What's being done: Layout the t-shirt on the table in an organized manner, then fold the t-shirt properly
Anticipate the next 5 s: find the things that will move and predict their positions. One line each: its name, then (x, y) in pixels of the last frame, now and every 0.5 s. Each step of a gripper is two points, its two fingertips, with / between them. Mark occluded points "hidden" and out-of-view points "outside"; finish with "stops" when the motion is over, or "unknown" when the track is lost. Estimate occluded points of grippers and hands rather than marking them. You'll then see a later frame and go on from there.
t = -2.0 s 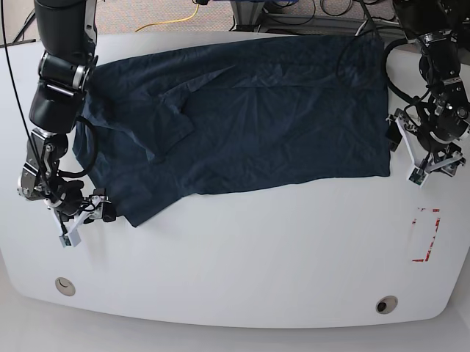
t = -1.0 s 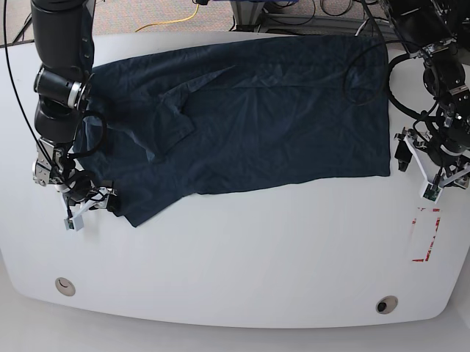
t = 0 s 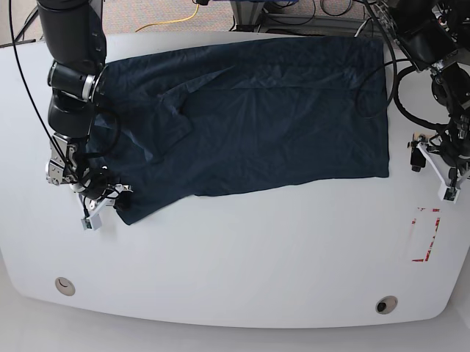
dark blue t-shirt: (232, 122) (232, 122) (232, 122) (232, 122) (232, 122) (232, 122) (231, 122) (231, 138) (235, 132) (240, 126) (243, 120)
robot's left gripper: (445, 180)/(414, 173) (419, 176)/(390, 170) (397, 178)/(369, 171) (386, 180)/(358, 172) (384, 177)/(365, 172) (376, 174)/(375, 174) (375, 179)/(374, 178) (383, 203)/(383, 203) (393, 209)/(392, 209) (395, 179)/(394, 179) (401, 169)/(400, 169)
robot's right gripper: (126, 206)/(124, 206) (126, 206)/(124, 205) (126, 206)/(124, 205) (126, 206)/(124, 205) (126, 206)/(124, 205) (125, 206)/(124, 205) (123, 207)/(122, 207) (110, 220)/(109, 220) (102, 205)/(101, 205) (98, 178)/(97, 179) (110, 154)/(109, 154)

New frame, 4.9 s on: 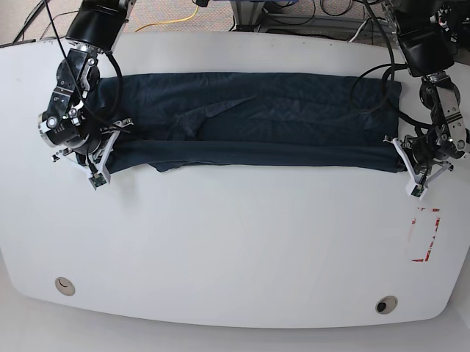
robot's left gripper: (399, 171)/(398, 170) (414, 162)/(396, 154) (431, 163)/(401, 149) (433, 181)/(402, 165) (431, 177)/(401, 161) stops
robot's right gripper: (108, 156)/(107, 156) (118, 137)/(100, 144) (101, 144)/(65, 156) (128, 167)/(93, 176) (136, 157)/(102, 165) (140, 135)/(114, 142) (136, 124)/(120, 130) (135, 114)/(120, 122) (138, 93)/(124, 102) (145, 80)/(132, 91) (127, 104)/(114, 116)

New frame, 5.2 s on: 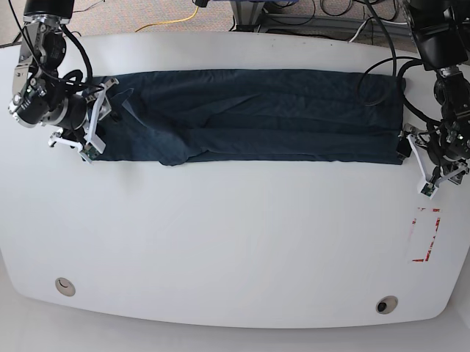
dark blue t-shirt: (243, 117) (243, 117) (243, 117) (243, 117) (243, 117) (243, 119) (240, 131) (234, 144) stops
robot's left gripper: (431, 177)/(400, 161) (430, 177)/(400, 161) (431, 178)/(400, 162) (437, 188)/(409, 173) (411, 151)/(410, 150) (393, 116)/(393, 116) (385, 138)/(385, 138) (398, 147)/(397, 147) (432, 167)/(400, 159) (403, 163)/(375, 159) (385, 163)/(358, 158)
robot's right gripper: (122, 122)/(108, 133) (129, 135)/(114, 147) (150, 103)/(136, 115) (154, 100)/(140, 110) (161, 131)/(157, 134) (160, 123)/(157, 125) (158, 137)/(156, 138) (147, 146)/(145, 147) (146, 146)/(144, 147) (150, 146)/(148, 147) (150, 146)/(148, 147)

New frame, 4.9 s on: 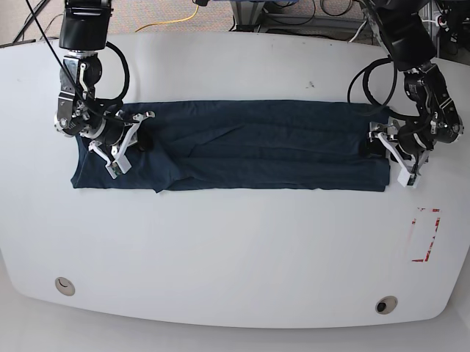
dark blue t-shirt: (232, 145) (231, 145) (230, 145) (231, 145) (235, 146) (230, 144) (213, 144) (199, 144) (196, 144) stops
robot's left gripper: (389, 161)/(362, 157) (377, 164)/(351, 160) (354, 162)/(340, 159) (350, 160)/(348, 159) (368, 165)/(366, 164) (357, 171)/(355, 170) (308, 165)/(306, 164) (267, 169)/(265, 168) (259, 167)/(257, 166) (250, 171)/(248, 169) (240, 180)/(221, 165)
robot's right gripper: (150, 146)/(148, 147) (150, 146)/(148, 147) (150, 146)/(148, 147) (150, 146)/(148, 147) (151, 146)/(149, 147) (152, 146)/(150, 147) (154, 146)/(152, 147) (155, 146)/(153, 147) (155, 146)/(153, 147) (156, 146)/(154, 147) (159, 147)/(157, 148)

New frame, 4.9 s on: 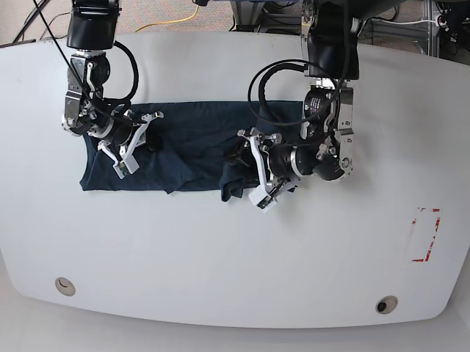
robot's left gripper: (242, 176)/(226, 163) (230, 193)/(212, 177) (297, 173)/(288, 163) (302, 150)/(302, 149) (280, 144)/(280, 144) (235, 140)/(234, 140) (226, 148)/(226, 147) (284, 170)/(284, 169) (284, 160)/(284, 160) (271, 146)/(270, 146) (274, 146)/(273, 146)
robot's right gripper: (159, 147)/(157, 148) (159, 147)/(157, 148) (159, 147)/(157, 148) (159, 147)/(157, 147) (160, 146)/(158, 147) (160, 146)/(158, 147) (160, 146)/(158, 147) (160, 147)/(158, 147) (160, 146)/(158, 147) (155, 153)/(153, 154) (104, 188)/(82, 193)

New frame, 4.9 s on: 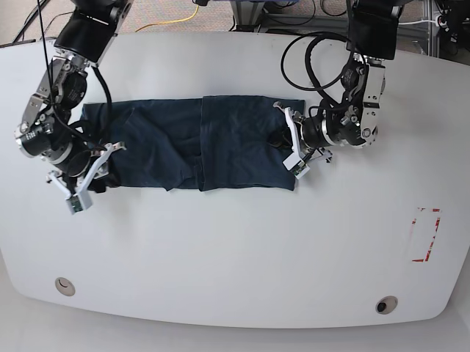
dark blue t-shirt: (195, 143) (196, 143) (198, 143) (201, 143) (201, 143) (202, 142) (206, 141) (206, 139) (221, 142) (240, 145) (252, 144)
robot's left gripper: (272, 146)/(272, 146) (276, 146)/(276, 146) (282, 146)/(282, 146) (282, 146)/(282, 146) (282, 145)/(282, 145) (282, 145)/(282, 145) (282, 145)/(282, 145) (282, 145)/(282, 145) (282, 145)/(282, 145) (282, 144)/(281, 144) (281, 140)/(280, 140)
robot's right gripper: (116, 188)/(106, 191) (86, 172)/(60, 166) (77, 162)/(58, 151) (94, 159)/(76, 149) (114, 165)/(97, 155) (131, 159)/(112, 151) (141, 153)/(128, 150) (132, 147)/(129, 147) (152, 166)/(148, 167) (213, 154)/(209, 155) (234, 159)/(230, 161)

